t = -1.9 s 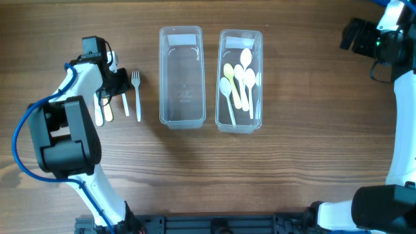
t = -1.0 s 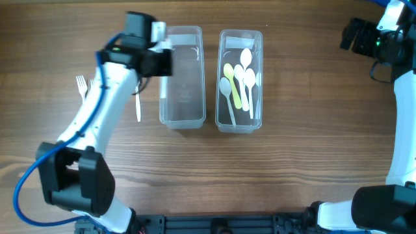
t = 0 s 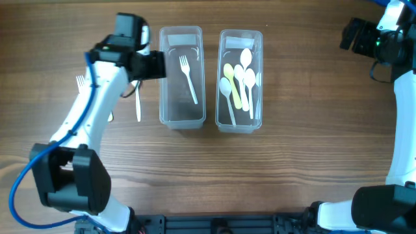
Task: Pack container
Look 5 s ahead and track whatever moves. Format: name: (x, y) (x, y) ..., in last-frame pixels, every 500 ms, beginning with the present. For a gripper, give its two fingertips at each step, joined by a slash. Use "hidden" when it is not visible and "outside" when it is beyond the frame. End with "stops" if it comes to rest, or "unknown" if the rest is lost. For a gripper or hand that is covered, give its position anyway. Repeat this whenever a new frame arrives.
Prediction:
pale blue plastic fork: (137, 96) (137, 96) (137, 96) (136, 96) (134, 81) (152, 72) (180, 79) (184, 99) stops
robot's left gripper: (141, 69)/(164, 66) (119, 79)/(141, 73) (127, 90)/(146, 85) (134, 88)/(136, 88) (131, 80)/(131, 80) (160, 60)/(161, 60) (171, 65)/(185, 65) (141, 61)/(163, 58) (91, 82)/(112, 74) (97, 97)/(117, 89) (101, 97)/(121, 89)

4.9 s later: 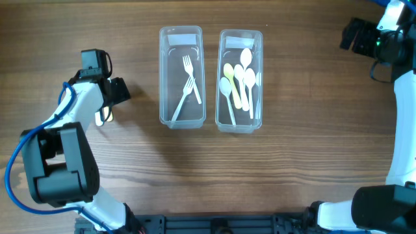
yellow plastic fork: (105, 99) (105, 99) (105, 99) (109, 98) (114, 93) (116, 90) (116, 90) (116, 90) (117, 90) (121, 88) (122, 78)
robot's left gripper: (103, 99)/(122, 91) (97, 93)/(114, 86) (99, 95)/(117, 87) (106, 94)/(112, 91) (107, 90)/(107, 90) (92, 72)/(107, 64) (103, 80)/(117, 73) (108, 81)/(121, 74) (110, 81)/(121, 75) (117, 76)/(117, 76) (110, 68)/(110, 68)

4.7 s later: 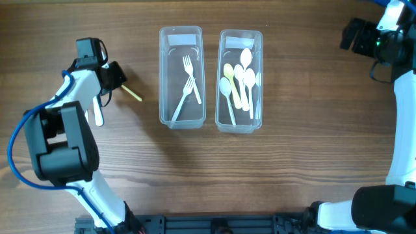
yellow plastic fork: (123, 86) (122, 72) (166, 65) (174, 79) (172, 87) stops
robot's left gripper: (116, 78)/(116, 77) (112, 61)/(112, 61) (160, 53)/(160, 53) (170, 60)/(171, 60) (154, 62)/(175, 63) (92, 95)/(118, 83) (72, 104)/(99, 88) (86, 101)/(110, 89) (92, 99)/(113, 89) (103, 96)/(104, 95) (102, 98)/(103, 98)

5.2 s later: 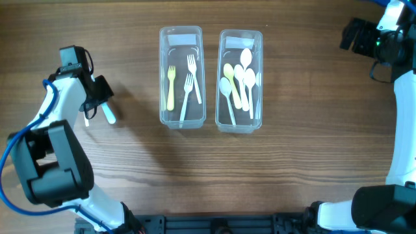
blue wide-handled plastic fork: (103, 101) (125, 87) (166, 82) (180, 90) (185, 103) (187, 107) stops
robot's left gripper: (100, 97)/(101, 96) (122, 82)/(123, 81) (170, 74)/(171, 74) (170, 75)/(189, 75) (159, 79)/(178, 78) (157, 86)/(176, 85) (132, 84)/(153, 80) (67, 92)/(87, 79) (76, 100)/(96, 89) (81, 103)/(98, 94) (89, 99)/(89, 98)

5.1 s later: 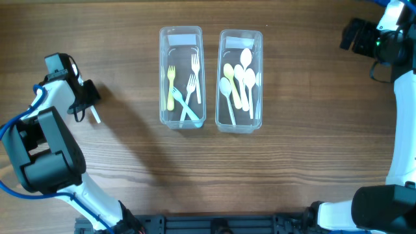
white plastic fork: (88, 99) (122, 86) (173, 64) (181, 85) (186, 98) stops
robot's left gripper: (89, 99)/(90, 99) (106, 58)/(106, 58) (174, 63)/(175, 63) (178, 72)/(186, 72) (133, 56)/(166, 52) (72, 62)/(108, 48) stops
robot's right gripper: (345, 31)/(382, 39) (345, 31)/(382, 40) (345, 31)/(382, 39) (345, 31)/(382, 39) (345, 31)/(382, 39) (345, 31)/(382, 39) (345, 31)/(382, 39) (347, 24)/(392, 30) (384, 114)/outside (315, 123)/(362, 113) (294, 124)/(333, 113)

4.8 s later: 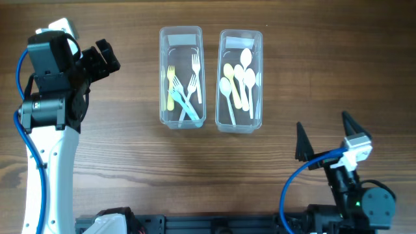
robot's left gripper: (72, 62)/(108, 48) (72, 62)/(108, 48) (72, 62)/(108, 48) (72, 62)/(108, 48) (72, 62)/(108, 48) (72, 62)/(108, 48) (64, 70)/(102, 56) (39, 153)/(88, 144) (92, 135)/(129, 132) (108, 132)/(141, 131) (113, 130)/(144, 129)
robot's right gripper: (299, 122)/(340, 111) (294, 121)/(331, 113) (293, 120)/(329, 114) stops

